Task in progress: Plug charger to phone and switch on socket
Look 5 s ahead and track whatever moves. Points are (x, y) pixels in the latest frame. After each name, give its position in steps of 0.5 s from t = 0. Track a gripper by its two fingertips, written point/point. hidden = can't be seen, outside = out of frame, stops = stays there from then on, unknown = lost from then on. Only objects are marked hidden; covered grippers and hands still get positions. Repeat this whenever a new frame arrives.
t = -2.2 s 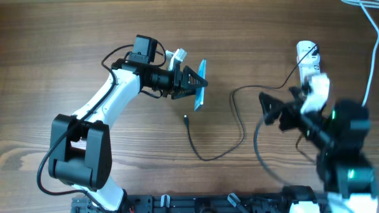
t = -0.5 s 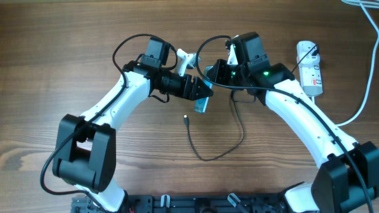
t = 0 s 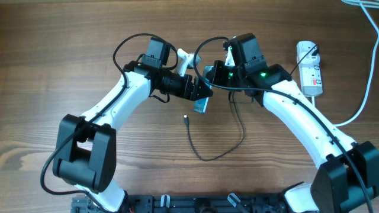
blue Galaxy phone: (204, 89) (203, 84) (201, 77) (200, 72) (200, 71) (203, 66) (205, 67) (205, 66) (206, 67) (207, 70) (207, 72)
robot's left gripper: (199, 90)/(211, 94) (198, 86)/(208, 88) (200, 79)/(198, 80) (202, 72)/(201, 75) (202, 70)/(202, 71) (204, 73)/(204, 73) (206, 72)/(206, 72) (206, 72)/(206, 72) (208, 73)/(208, 73) (210, 77)/(210, 77) (207, 78)/(208, 78)
robot's right gripper: (209, 75)/(210, 76) (210, 68)/(211, 68) (204, 59)/(205, 59) (204, 58)/(204, 58) (202, 52)/(202, 52) (201, 50)/(203, 50) (222, 53)/(232, 58) (218, 82)/(218, 82) (218, 87)/(219, 87) (227, 85)/(228, 85) (217, 79)/(217, 79)

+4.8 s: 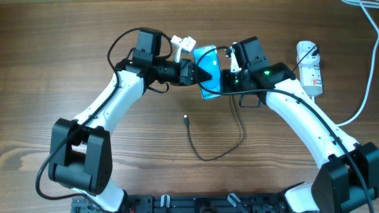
blue Galaxy phone: (208, 72) (206, 73) (205, 73) (202, 78) (196, 76) (197, 77) (206, 83) (205, 80) (205, 78) (204, 77) (196, 87)
robot's left gripper: (210, 77)/(210, 77) (206, 78)/(207, 77) (205, 77)/(206, 77) (209, 81)/(210, 81) (207, 78)/(207, 78) (205, 77)/(205, 77) (216, 85)/(216, 86) (213, 81)/(213, 84) (210, 78)/(210, 81) (209, 78)/(209, 78) (199, 88)/(200, 88)
robot's right gripper: (223, 82)/(223, 82) (213, 81)/(213, 81) (212, 76)/(212, 76) (208, 77)/(208, 77) (209, 75)/(211, 75) (218, 70)/(219, 67) (216, 67)/(216, 67) (217, 64)/(217, 64) (217, 61)/(217, 61) (217, 61)/(217, 61) (236, 58)/(255, 64)

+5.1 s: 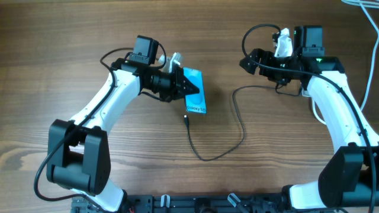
blue Galaxy phone: (194, 90) (203, 96) (203, 96) (203, 98) (215, 111) (220, 117) (223, 111) (192, 79) (158, 72) stops
robot's left gripper: (198, 91)/(198, 91) (207, 96)/(207, 96) (208, 96)/(208, 96) (207, 98)/(207, 98) (219, 110)/(219, 110) (224, 116)/(224, 116) (226, 110)/(226, 110) (194, 80)/(194, 80) (161, 72)/(162, 71) stops
robot's right gripper: (241, 63)/(262, 71) (247, 65)/(270, 74) (247, 65)/(270, 74) (247, 65)/(270, 74) (247, 65)/(270, 74) (247, 65)/(270, 74) (247, 65)/(270, 74) (247, 65)/(270, 74) (247, 66)/(268, 74) (215, 99)/(219, 98) (179, 131)/(191, 126)

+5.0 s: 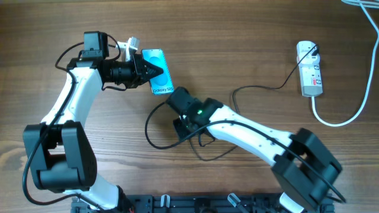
blue Galaxy phone: (158, 72) (153, 72) (137, 72) (137, 73) (136, 73) (136, 73) (136, 73) (136, 74) (139, 73) stops
black charger cable: (238, 114) (238, 114) (238, 113) (238, 111) (239, 110) (239, 109) (239, 108) (239, 109) (231, 111) (224, 109) (224, 105)
robot's left gripper: (162, 72)/(162, 71) (159, 72)/(159, 72) (140, 73)/(141, 72) (140, 73)/(141, 73) (140, 73)/(141, 73) (140, 73)/(141, 73) (140, 73)/(141, 73) (140, 74)/(141, 74) (142, 73)/(142, 73) (145, 71)/(145, 71) (145, 71)/(145, 71)
robot's right gripper: (179, 131)/(191, 126) (181, 126)/(193, 121) (183, 127)/(190, 125) (187, 127)/(189, 126) (187, 117)/(187, 117) (179, 118)/(193, 112) (191, 111)/(191, 110) (190, 111)/(190, 111) (172, 118)/(172, 118) (154, 124)/(155, 124) (152, 122)/(152, 122)

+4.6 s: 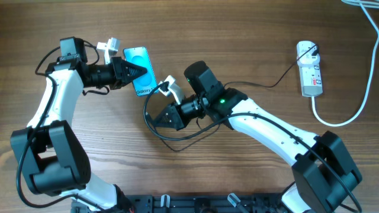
blue Galaxy phone: (140, 72) (140, 72) (140, 72) (134, 74) (128, 76) stops
black charger cable: (223, 109) (224, 104) (224, 102) (224, 103) (239, 106) (261, 112) (260, 112) (258, 110) stops
robot's left gripper: (145, 71)/(145, 71) (145, 71)/(145, 71) (145, 71)/(145, 71) (141, 71)/(141, 71) (129, 77)/(129, 77) stops
robot's right gripper: (154, 124)/(154, 124) (152, 122)/(152, 122) (154, 124)/(154, 124) (168, 125)/(177, 122) (204, 122)/(212, 122) (255, 117)/(267, 118) (210, 136)/(221, 130) (211, 129)/(220, 122) (217, 126)/(228, 118) (214, 122)/(223, 120) (214, 126)/(222, 124)

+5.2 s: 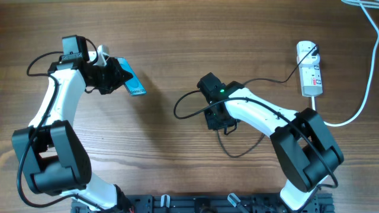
blue Galaxy phone: (129, 76) (129, 76) (129, 76) (129, 76) (136, 73) (143, 69) (144, 66) stops
black charger cable: (259, 109) (259, 109) (259, 108) (251, 108) (238, 108) (227, 108) (227, 109) (226, 107) (223, 104) stops
robot's left gripper: (131, 77)/(131, 77) (131, 77)/(131, 77) (131, 77)/(131, 77) (131, 77)/(131, 77) (138, 74)/(139, 74) (148, 69)/(148, 69) (149, 66)/(149, 66) stops
robot's right gripper: (216, 125)/(221, 124) (211, 124)/(220, 122) (213, 120)/(217, 119) (206, 118)/(206, 118) (166, 118)/(166, 118) (160, 118)/(160, 118) (161, 119)/(161, 119) (160, 118)/(160, 118) (153, 106)/(153, 106) (154, 103)/(154, 103) (158, 101)/(158, 101)

